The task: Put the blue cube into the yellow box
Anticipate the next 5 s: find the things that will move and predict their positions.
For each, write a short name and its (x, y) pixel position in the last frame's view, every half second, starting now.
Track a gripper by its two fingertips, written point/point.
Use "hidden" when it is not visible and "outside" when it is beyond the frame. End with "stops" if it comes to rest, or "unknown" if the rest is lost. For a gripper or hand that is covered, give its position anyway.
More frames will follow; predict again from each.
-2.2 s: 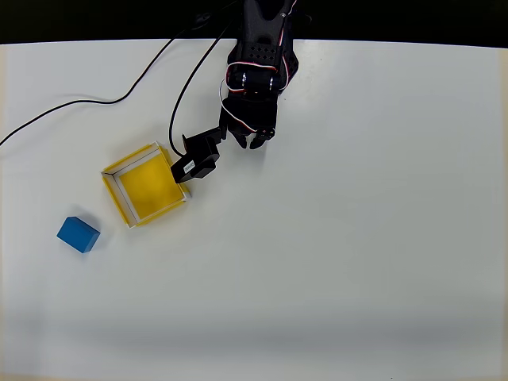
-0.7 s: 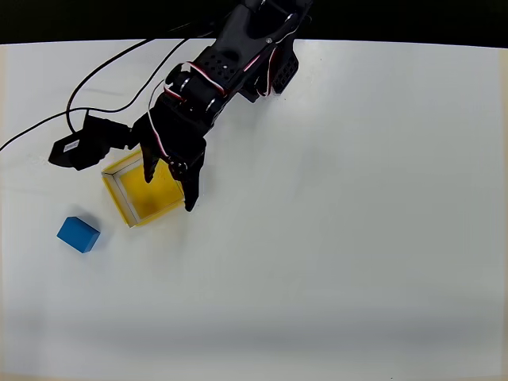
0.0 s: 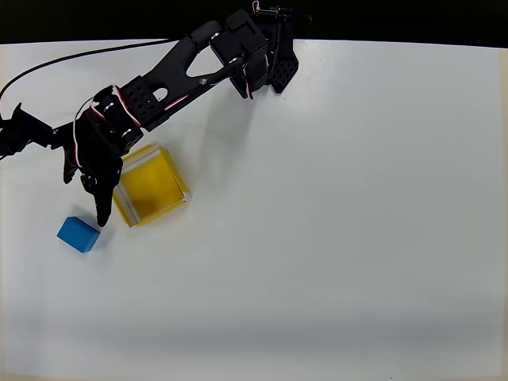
gripper: (68, 184)/(95, 225) (50, 198)/(75, 240) (45, 207)/(69, 248) (48, 215)/(73, 254) (55, 225)/(81, 263) (60, 223)/(84, 259) (63, 222)/(85, 255) (61, 223)/(81, 252) (60, 224)/(80, 253) (66, 222)/(87, 251) (62, 224)/(83, 250)

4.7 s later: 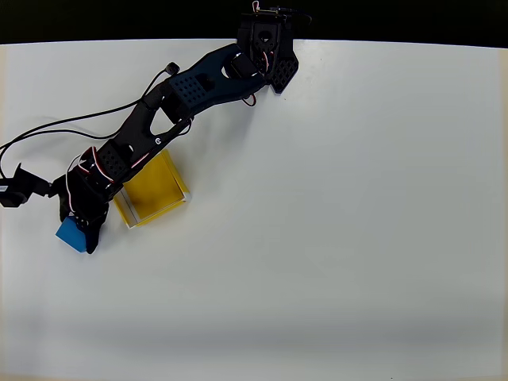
blue cube: (76, 234) (76, 234) (75, 235) (76, 233) (68, 234) (72, 240) (114, 227) (155, 201) (143, 185) (148, 183) (148, 183)
gripper: (63, 223)/(84, 252) (63, 223)/(84, 249) (62, 223)/(84, 248) (63, 222)/(85, 246) (60, 222)/(83, 246) (37, 226)/(63, 255) (106, 226)/(139, 251) (138, 193)/(170, 215) (127, 176)/(156, 200) (133, 173)/(161, 195) (132, 173)/(159, 196)

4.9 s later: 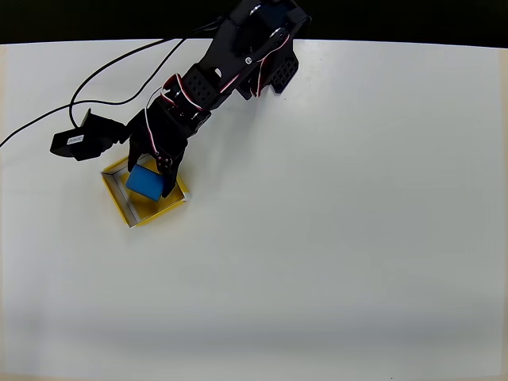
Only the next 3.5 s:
blue cube: (146, 183) (155, 184) stops
gripper: (132, 173)/(158, 196) (125, 177)/(154, 201) (148, 205)/(172, 218) (231, 192)/(240, 193) (248, 174)/(250, 174) (248, 159)/(248, 159) (253, 148)/(253, 148) (252, 148)/(252, 148)

